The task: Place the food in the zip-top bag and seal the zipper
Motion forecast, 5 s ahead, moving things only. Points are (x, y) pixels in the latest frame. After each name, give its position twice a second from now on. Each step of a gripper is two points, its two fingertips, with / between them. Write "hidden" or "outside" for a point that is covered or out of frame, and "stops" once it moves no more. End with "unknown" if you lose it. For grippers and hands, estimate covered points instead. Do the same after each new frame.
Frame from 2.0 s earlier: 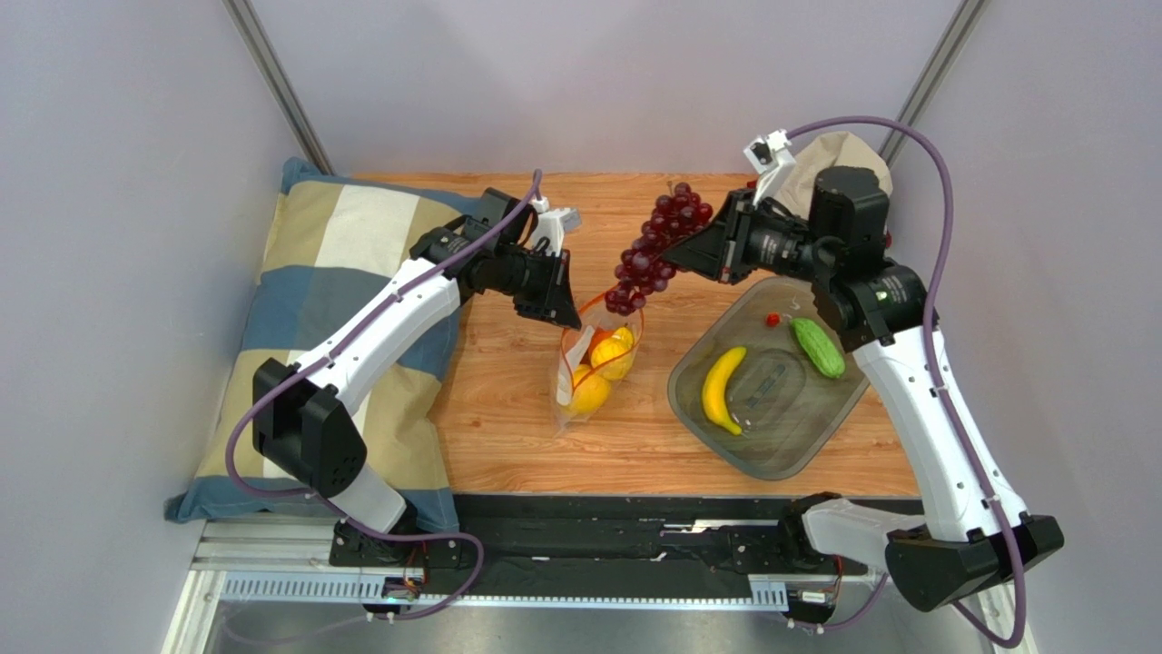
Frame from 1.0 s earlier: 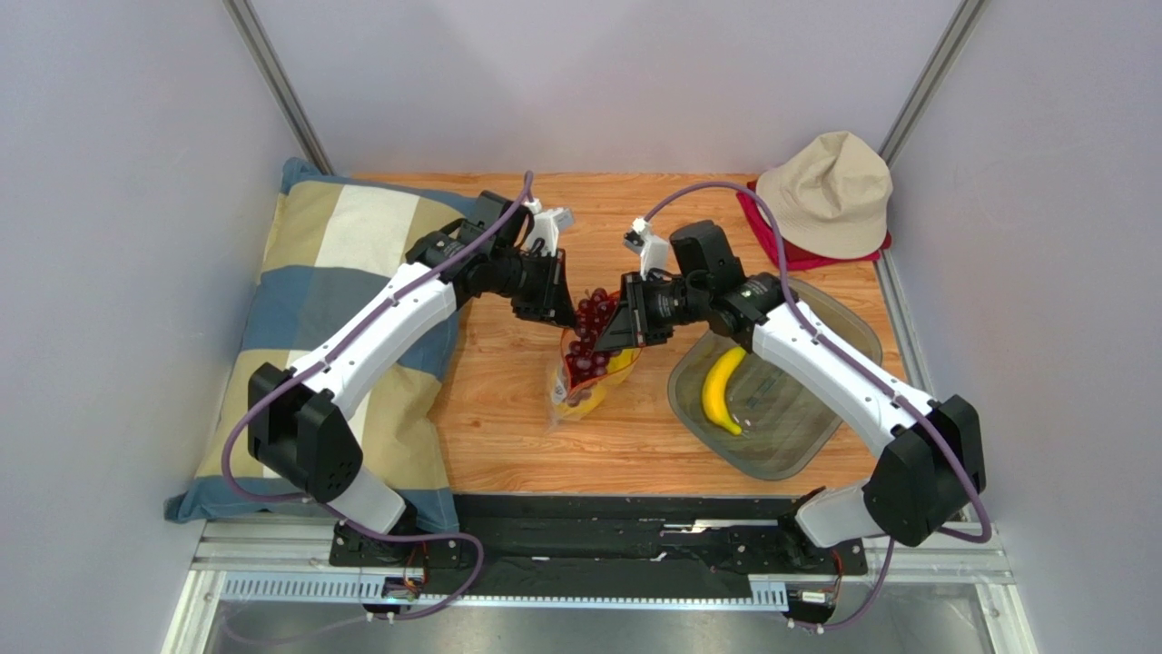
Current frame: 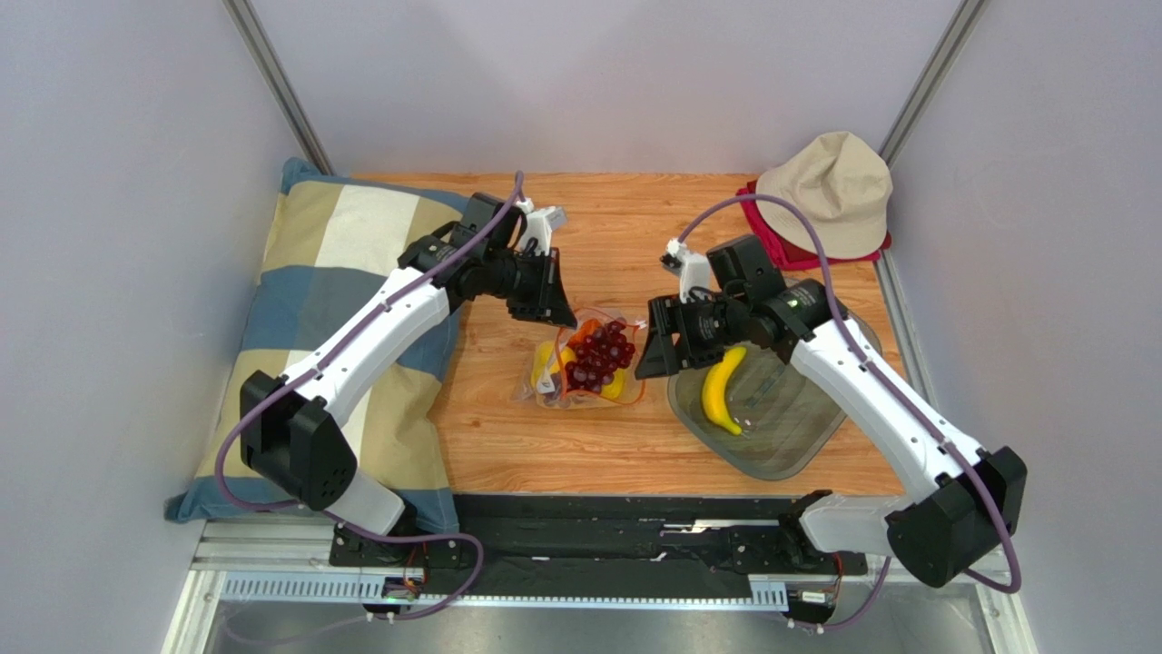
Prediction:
clear zip-top bag: (586, 362) (584, 361) (583, 348) (585, 335) (591, 351) stops
bunch of dark red grapes: (597, 356) (595, 358) (584, 346) (569, 333) (572, 342) (572, 348) stops
green bumpy cucumber: hidden hidden hidden (817, 345) (817, 345) (817, 345) (817, 346) (804, 331) (730, 274) (596, 323) (578, 348)
yellow lemon: (548, 365) (548, 363) (562, 366) (582, 377) (571, 388) (560, 384) stops
yellow pear: (610, 380) (608, 381) (608, 364) (609, 344) (610, 357) (604, 368) stops
small orange fruit: (592, 336) (592, 336) (595, 323) (601, 312) (593, 331) (592, 339) (592, 340) (592, 340) (592, 340) (594, 343) hidden
robot's right gripper: (637, 375)/(663, 368) (625, 377)/(639, 379) (621, 340)/(621, 340) (612, 337)/(612, 337) (642, 326)/(655, 327) (768, 324)/(810, 312) (802, 345)/(840, 328) (801, 346)/(818, 341) (737, 259)/(752, 251) (602, 338)/(601, 313) (592, 355)/(583, 334)

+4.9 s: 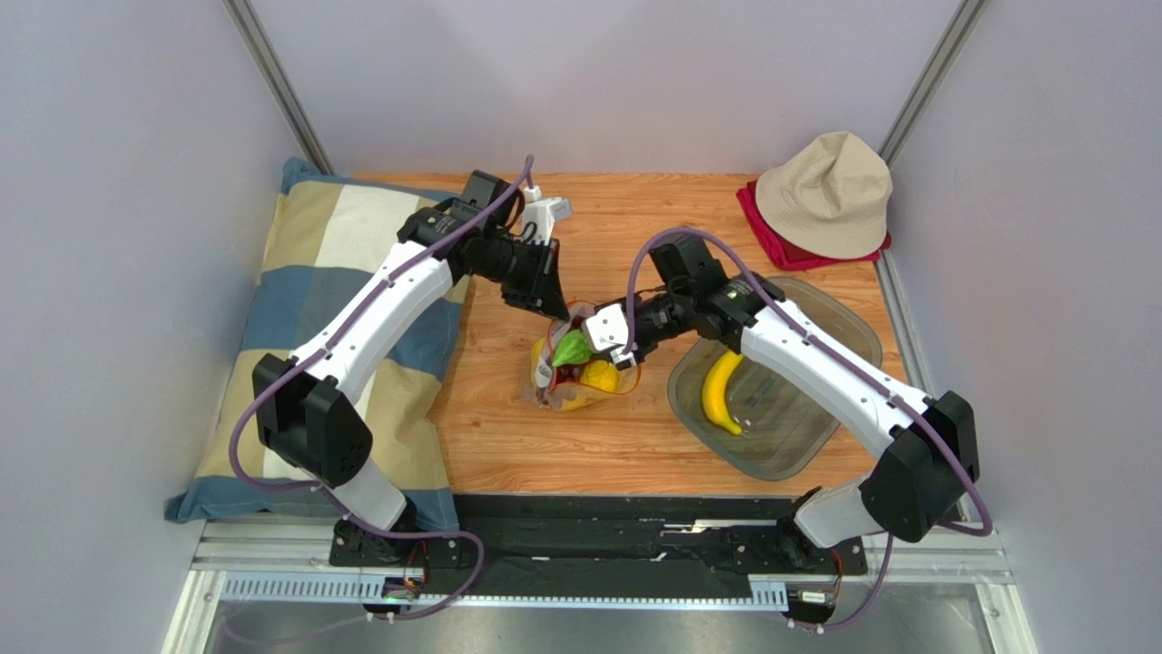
green bumpy cucumber: (576, 347) (598, 352) (601, 352) (600, 352) (599, 352) (599, 352) (599, 352) (598, 352) (600, 344) stops
yellow banana: (719, 391) (719, 391) (719, 391) (719, 391) (719, 391) (663, 309) (609, 370) (594, 346) (585, 331) (580, 326) (573, 315)
yellow lemon: (559, 383) (559, 383) (559, 383) (559, 383) (557, 382) (557, 381) (556, 378) (553, 374) (541, 357) stops
robot's right gripper: (591, 355)/(583, 334) (612, 344)/(609, 287) (702, 368)/(737, 358) (699, 392)/(731, 393) (709, 394)/(716, 395) (654, 302)/(660, 304) (602, 376)/(604, 381) (581, 334)/(585, 344) (579, 313)/(584, 323) (571, 301)/(577, 312) (565, 293)/(570, 305)

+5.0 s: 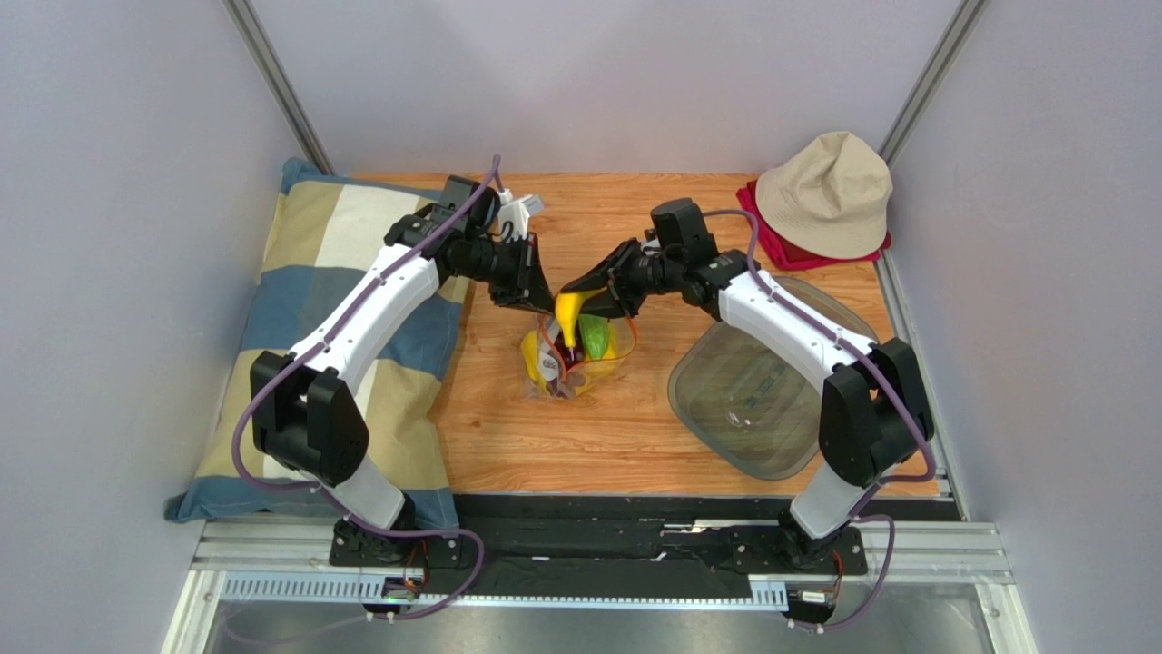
clear zip-top bag: (577, 347) (574, 345) (572, 343) (570, 341) (570, 340) (579, 352) (584, 365) (585, 363) (582, 362) (574, 364) (552, 393)
bunch of dark red grapes: (563, 351) (557, 349) (556, 349) (555, 349) (555, 357) (559, 378) (566, 387) (570, 389) (566, 383) (553, 381) (516, 405)
green bumpy cucumber: (594, 336) (594, 336) (592, 336) (591, 334) (587, 336) (584, 342) (592, 347) (595, 344) (592, 341) (583, 343) (567, 384)
yellow banana: (572, 314) (576, 322) (568, 322) (570, 320) (567, 321) (563, 327) (565, 337) (573, 334) (573, 332) (569, 333) (551, 365)
yellow lemon: (537, 354) (534, 352) (532, 352) (532, 352) (543, 362) (583, 401) (592, 405) (595, 403) (591, 401) (578, 401) (536, 427)
yellow pear: (599, 354) (597, 354) (596, 354) (596, 352) (597, 355) (602, 369) (608, 372) (608, 371) (605, 369) (595, 372) (560, 411)
small orange fruit: hidden hidden hidden hidden hidden (619, 368) (621, 370) (621, 367) (618, 366) (613, 370) (583, 414)
robot's left gripper: (560, 312)/(560, 312) (558, 303)/(558, 303) (558, 306)/(558, 306) (556, 304)/(556, 304) (547, 287)/(547, 287) (553, 310)/(553, 310) (559, 322)/(570, 331) (561, 347)/(576, 361) (567, 349)/(577, 359) (552, 348)/(552, 348) (529, 372)/(529, 372)
robot's right gripper: (564, 293)/(570, 305) (555, 291)/(579, 325) (576, 318)/(602, 325) (622, 336)/(653, 330) (610, 334)/(610, 334) (578, 340)/(578, 340) (583, 331)/(583, 331) (586, 327)/(586, 327) (587, 322)/(587, 322) (600, 296)/(635, 297) (667, 357)/(689, 320)

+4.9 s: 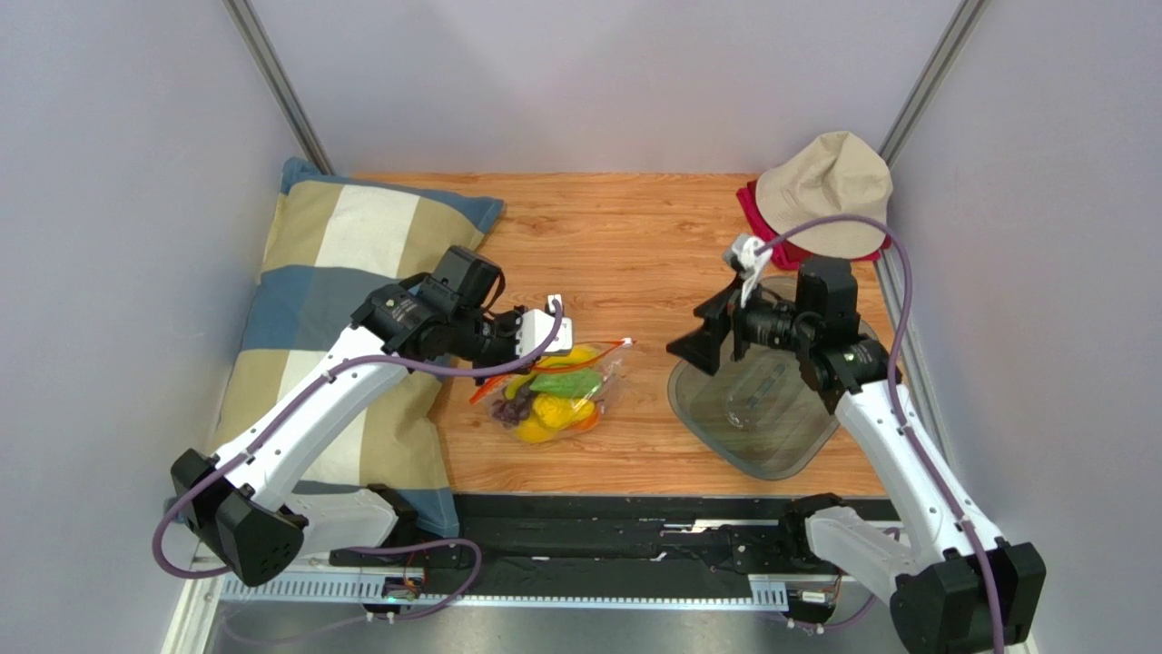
bunch of dark red grapes: (516, 405) (517, 407) (519, 407) (526, 402) (535, 401) (539, 403) (539, 403) (539, 403) (538, 405) (535, 404) (524, 400)
yellow lemon: (536, 427) (539, 429) (541, 427) (545, 422) (554, 421) (559, 421) (559, 421) (559, 421) (558, 423) (555, 423) (538, 423)
yellow pear: (559, 411) (563, 416) (565, 414) (571, 410) (581, 408) (588, 407) (588, 407) (588, 407) (586, 411) (579, 416) (559, 422)
robot's left gripper: (529, 371)/(529, 371) (532, 379)/(532, 379) (533, 378)/(533, 378) (536, 352)/(536, 360) (600, 286)/(605, 322) (632, 322)/(635, 349) (638, 332)/(639, 347) (636, 344)/(636, 346) (612, 362)/(612, 363) (582, 369)/(582, 370) (541, 384)/(541, 385)
robot's right gripper: (667, 346)/(691, 313) (642, 382)/(646, 341) (622, 357)/(622, 344) (625, 353)/(625, 353) (629, 354)/(629, 354) (629, 351)/(629, 351) (629, 350)/(629, 350) (629, 350)/(629, 350) (633, 347)/(633, 347) (651, 338)/(651, 338) (657, 350)/(668, 312)

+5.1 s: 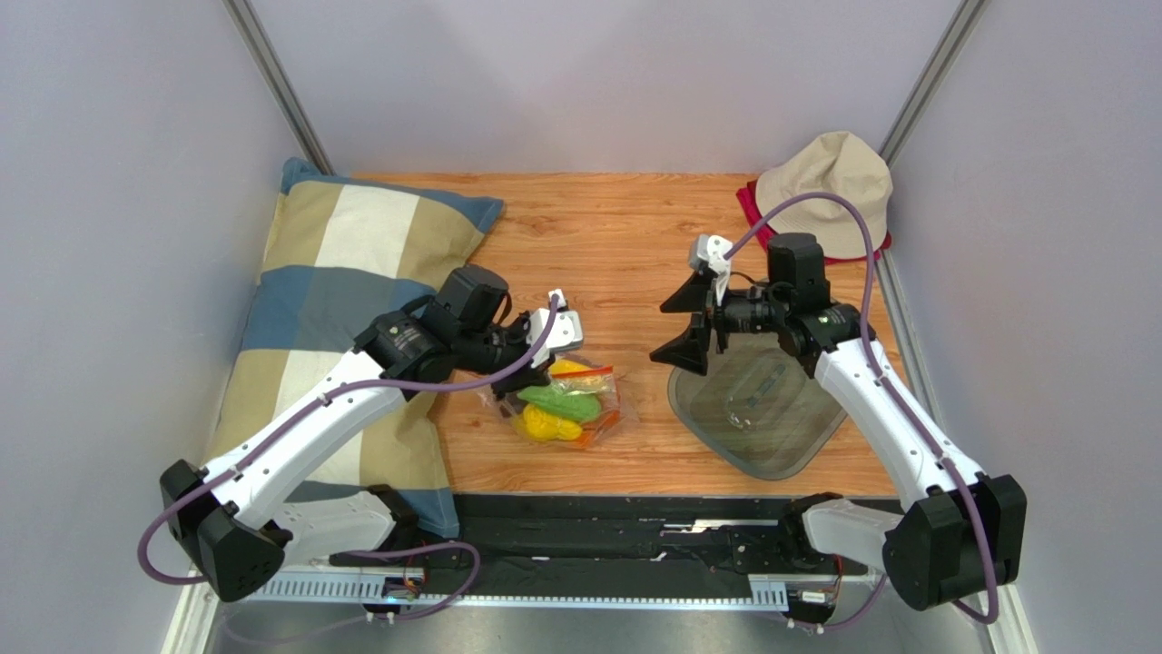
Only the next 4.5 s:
clear zip-top bag: (559, 400) (563, 391) (563, 392) (565, 394) (570, 389) (575, 380) (550, 312) (551, 353) (548, 369) (548, 369)
bunch of dark red grapes: (521, 400) (532, 405) (532, 407) (535, 409) (543, 404) (546, 395) (524, 310) (549, 340) (545, 354) (545, 354)
green bumpy cucumber: (559, 403) (586, 385) (588, 383) (592, 380) (599, 373) (601, 365) (577, 314) (574, 388) (576, 403) (576, 403)
yellow banana: (563, 374) (561, 371) (561, 372) (563, 369) (570, 360) (572, 351) (557, 292) (558, 376) (561, 389) (561, 389)
yellow lemon: (534, 423) (552, 427) (554, 427) (556, 430) (563, 427) (566, 420) (530, 335) (528, 329) (523, 343) (523, 343)
yellow pear: (554, 423) (577, 412) (579, 412) (581, 411) (588, 402) (590, 395) (558, 318) (562, 311) (554, 323) (554, 323)
small orange fruit: (590, 421) (601, 416) (601, 416) (603, 414) (610, 409) (612, 402) (581, 334) (602, 325) (594, 334) (594, 334)
robot's left gripper: (548, 378)/(548, 379) (578, 361)/(578, 361) (583, 360)/(583, 361) (555, 364)/(555, 365) (494, 384)/(494, 385) (490, 376)/(491, 377) (476, 277)/(476, 278) (474, 381)/(479, 390) (451, 346)/(477, 394) (432, 310)/(476, 331)
robot's right gripper: (650, 355)/(658, 311) (624, 374)/(622, 323) (602, 360)/(602, 357) (607, 349)/(607, 349) (619, 339)/(619, 339) (616, 330)/(616, 330) (602, 277)/(602, 277) (610, 431)/(607, 402) (621, 418)/(633, 365) (718, 311)/(764, 302)

